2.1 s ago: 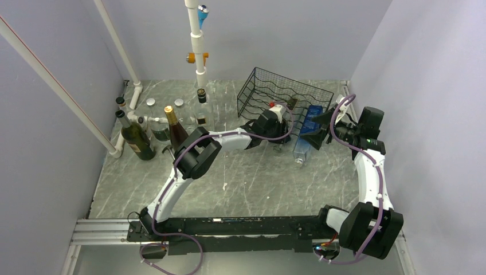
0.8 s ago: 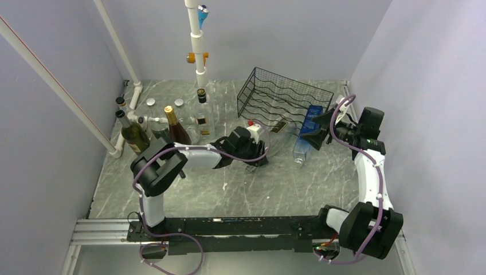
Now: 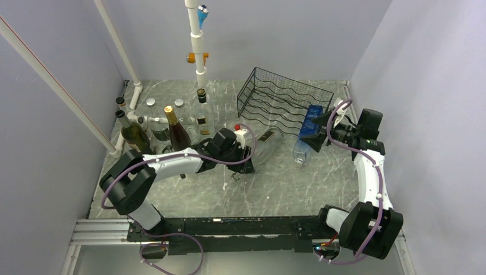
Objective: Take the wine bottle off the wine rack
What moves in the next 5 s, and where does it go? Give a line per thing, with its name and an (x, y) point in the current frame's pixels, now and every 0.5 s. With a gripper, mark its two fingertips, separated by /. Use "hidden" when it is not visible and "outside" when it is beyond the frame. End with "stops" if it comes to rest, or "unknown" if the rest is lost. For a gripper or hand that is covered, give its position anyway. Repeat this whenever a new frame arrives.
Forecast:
clear glass wine bottle: (260, 151) (258, 157) (258, 161) (257, 162) (257, 162) (258, 162) (259, 162) (262, 162) (264, 160) (264, 157) (264, 155)
robot's left gripper: (247, 168)/(254, 171) (242, 175)/(249, 177) (241, 177)/(247, 177) (242, 176)/(248, 175) (243, 176)/(249, 175) (242, 175)/(249, 174) (241, 167)/(250, 165) (236, 156)/(245, 159) (226, 140)/(237, 147) (221, 134)/(231, 149) (225, 138)/(234, 159)
robot's right gripper: (300, 137)/(311, 120) (280, 158)/(282, 135) (265, 176)/(257, 153) (257, 174)/(249, 151) (256, 172)/(250, 151) (256, 173)/(250, 152) (255, 177)/(249, 157) (257, 178)/(252, 158) (258, 176)/(254, 156) (259, 173)/(256, 153) (259, 171)/(257, 152)

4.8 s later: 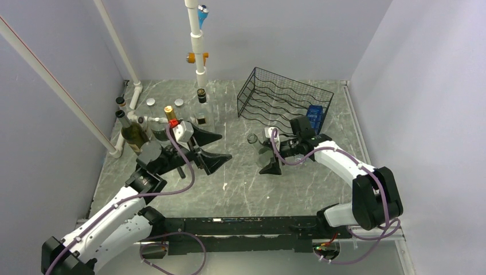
clear glass wine bottle: (264, 155) (264, 155) (264, 155) (264, 155) (264, 155) (261, 155) (244, 160) (219, 147) (208, 140) stops
robot's left gripper: (221, 136)/(231, 155) (232, 137)/(242, 160) (248, 136)/(257, 157) (259, 133)/(266, 150) (266, 139)/(268, 146) (264, 139)/(267, 146) (252, 141)/(256, 148) (226, 125)/(232, 130) (210, 116)/(217, 120) (207, 115)/(214, 119) (200, 104)/(215, 110)
robot's right gripper: (259, 171)/(257, 152) (259, 172)/(256, 153) (259, 172)/(256, 153) (259, 172)/(256, 153) (259, 172)/(256, 153) (258, 172)/(255, 152) (264, 167)/(260, 144) (268, 163)/(265, 140) stops

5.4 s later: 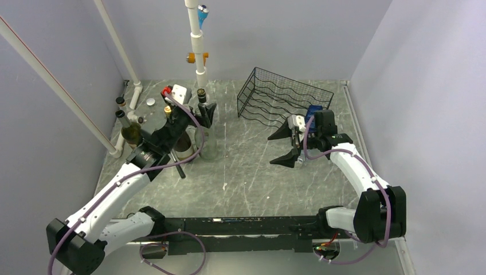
robot's left gripper: (192, 95)/(215, 103) (188, 98)/(211, 107) (196, 107)/(216, 116) (201, 110)/(220, 120) (233, 122)/(250, 137) (257, 134)/(274, 147) (271, 141)/(288, 148) (279, 139)/(297, 143) (288, 142)/(305, 148) (293, 145)/(310, 150) (297, 143)/(313, 146)
robot's right gripper: (270, 161)/(268, 139) (273, 161)/(272, 138) (278, 158)/(278, 135) (282, 156)/(284, 133) (286, 153)/(290, 131) (293, 138)/(302, 120) (303, 120)/(319, 111) (309, 111)/(327, 108) stops

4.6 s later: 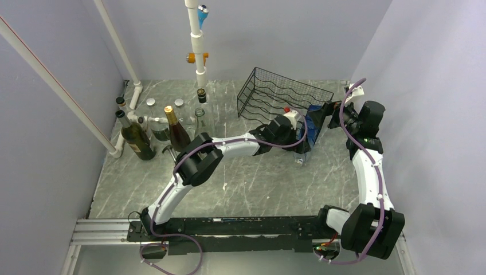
blue square bottle: (308, 134) (308, 134) (308, 134) (308, 133) (307, 133) (306, 135) (300, 142) (289, 150) (272, 155) (267, 161) (267, 168)
robot's left gripper: (294, 145)/(310, 150) (298, 142)/(314, 145) (299, 142)/(314, 145) (297, 141)/(312, 144) (296, 140)/(312, 145) (298, 140)/(310, 144) (290, 146)/(301, 152) (275, 154)/(285, 161) (258, 160)/(268, 164) (253, 166)/(263, 166) (254, 172)/(263, 171)
robot's right gripper: (309, 112)/(327, 109) (309, 112)/(327, 108) (310, 111)/(329, 108) (310, 111)/(329, 108) (311, 111)/(329, 108) (311, 111)/(330, 108) (310, 112)/(328, 109) (306, 117)/(323, 109) (298, 137)/(309, 121) (283, 168)/(283, 144) (276, 179)/(271, 156)

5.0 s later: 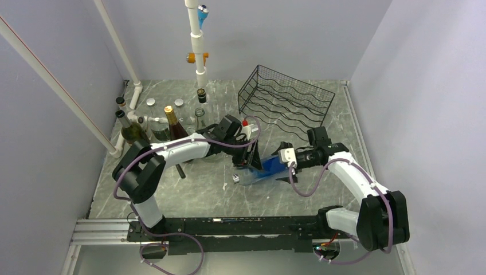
blue square bottle: (267, 168) (269, 170) (270, 172) (270, 172) (277, 170) (281, 168) (284, 163) (287, 157) (289, 153) (290, 148) (290, 146)
robot's left gripper: (254, 172)/(263, 171) (256, 173)/(265, 172) (258, 173)/(266, 172) (257, 173)/(266, 170) (253, 160)/(264, 161) (245, 132)/(258, 139) (242, 127)/(253, 132) (235, 121)/(249, 130) (237, 120)/(254, 131) (243, 120)/(261, 131) (254, 124)/(272, 130)
robot's right gripper: (276, 179)/(271, 156) (272, 181)/(266, 158) (269, 180)/(263, 163) (269, 178)/(264, 163) (273, 180)/(269, 165) (279, 177)/(275, 162) (281, 174)/(279, 158) (282, 168)/(281, 153) (282, 163)/(283, 149) (280, 157)/(283, 144) (279, 154)/(282, 141)

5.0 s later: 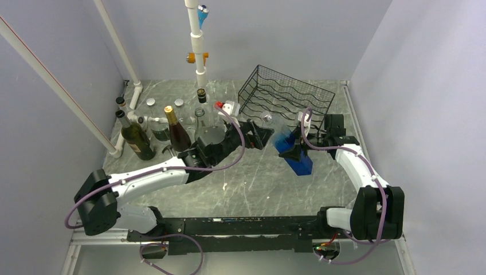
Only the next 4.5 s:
blue square bottle: (290, 146) (290, 145) (290, 145) (276, 149) (248, 139) (233, 133) (229, 132) stops
robot's left gripper: (255, 124)/(273, 129) (268, 124)/(286, 125) (275, 124)/(288, 124) (268, 127)/(282, 129) (246, 117)/(261, 123) (229, 111)/(244, 116) (227, 112)/(243, 116) (219, 99)/(242, 103) (202, 90)/(228, 98) (176, 86)/(202, 94)
robot's right gripper: (279, 154)/(282, 141) (279, 153)/(282, 140) (279, 153)/(282, 141) (278, 160)/(280, 138) (284, 158)/(287, 135) (285, 158)/(287, 135) (285, 158)/(288, 135) (286, 157)/(290, 134) (298, 143)/(308, 124) (322, 118)/(344, 110)

